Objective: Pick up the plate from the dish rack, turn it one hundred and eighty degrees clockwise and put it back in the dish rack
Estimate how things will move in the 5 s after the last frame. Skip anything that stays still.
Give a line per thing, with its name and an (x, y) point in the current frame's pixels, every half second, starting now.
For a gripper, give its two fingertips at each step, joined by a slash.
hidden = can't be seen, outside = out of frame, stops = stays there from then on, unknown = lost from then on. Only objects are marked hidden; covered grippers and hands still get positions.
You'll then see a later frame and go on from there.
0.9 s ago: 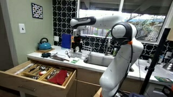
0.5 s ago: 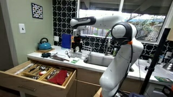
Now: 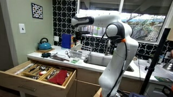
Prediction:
cream plate: (78, 47) (78, 47) (78, 47) (78, 47) (78, 47) (78, 47) (77, 47) (77, 45) (76, 44) (76, 42) (77, 41)
gripper: (81, 44)/(76, 45) (82, 41)/(77, 42) (83, 40)/(77, 41) (82, 42)/(77, 42) (81, 44)/(76, 42) (80, 45)/(77, 43) (79, 44)/(79, 44) (80, 44)/(79, 44) (79, 41)/(79, 41) (79, 40)/(79, 40) (80, 39)/(79, 38)

